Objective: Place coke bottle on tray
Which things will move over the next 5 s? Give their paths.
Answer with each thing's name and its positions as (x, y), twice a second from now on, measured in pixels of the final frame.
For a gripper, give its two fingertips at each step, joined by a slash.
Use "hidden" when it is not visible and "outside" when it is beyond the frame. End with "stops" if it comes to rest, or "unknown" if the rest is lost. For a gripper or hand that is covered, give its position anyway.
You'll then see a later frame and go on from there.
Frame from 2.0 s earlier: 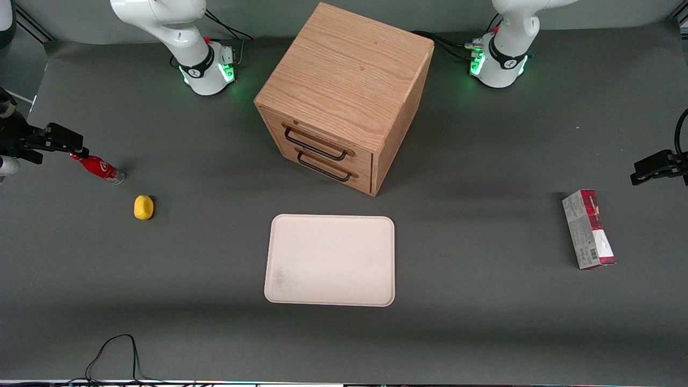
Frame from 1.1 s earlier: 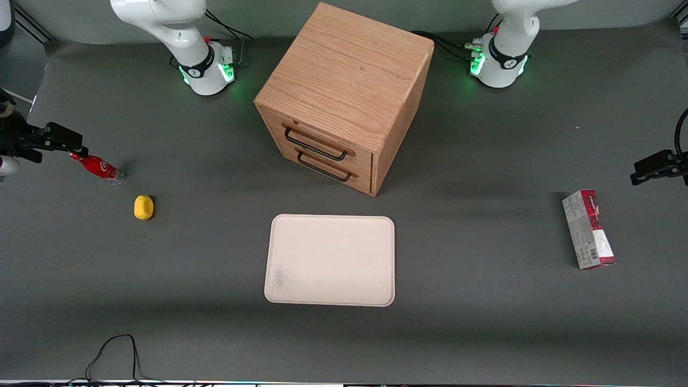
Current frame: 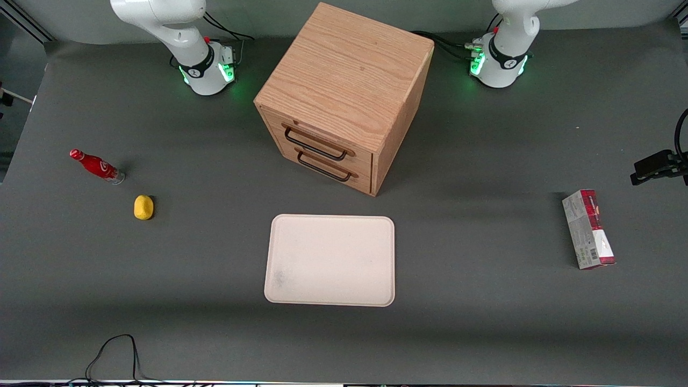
red coke bottle: (98, 167) (98, 167) (98, 167) (98, 167) (98, 167) (98, 167) (98, 167) (99, 167) (61, 155) (18, 136) (15, 141)
gripper: outside/(11, 103) outside outside/(27, 105) (22, 137)/(56, 133) (47, 149)/(78, 146) (63, 157)/(91, 154) (69, 160)/(93, 157) (79, 160)/(89, 159) (39, 151)/(50, 150) outside outside

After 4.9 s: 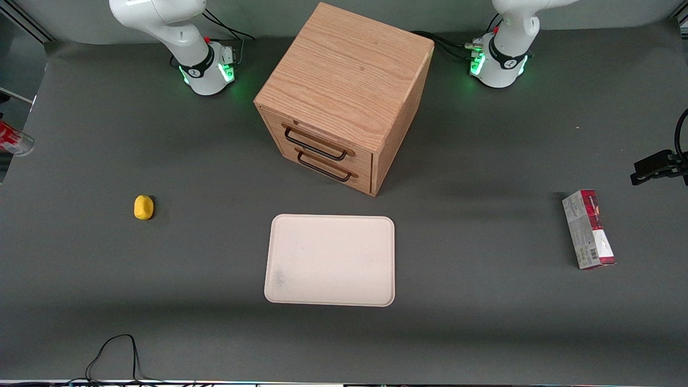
red coke bottle: (2, 132) (74, 180) (149, 196) (224, 211) (259, 235) (275, 261) stops
gripper: outside (44, 171)/(60, 165) (170, 198)/(185, 194) (222, 200)/(236, 196) (249, 239)/(261, 236) (261, 256)/(272, 254) (264, 262)/(275, 259) (250, 262)/(283, 255) (218, 220)/(257, 212) (159, 170)/(203, 164) (94, 146)/(135, 147)

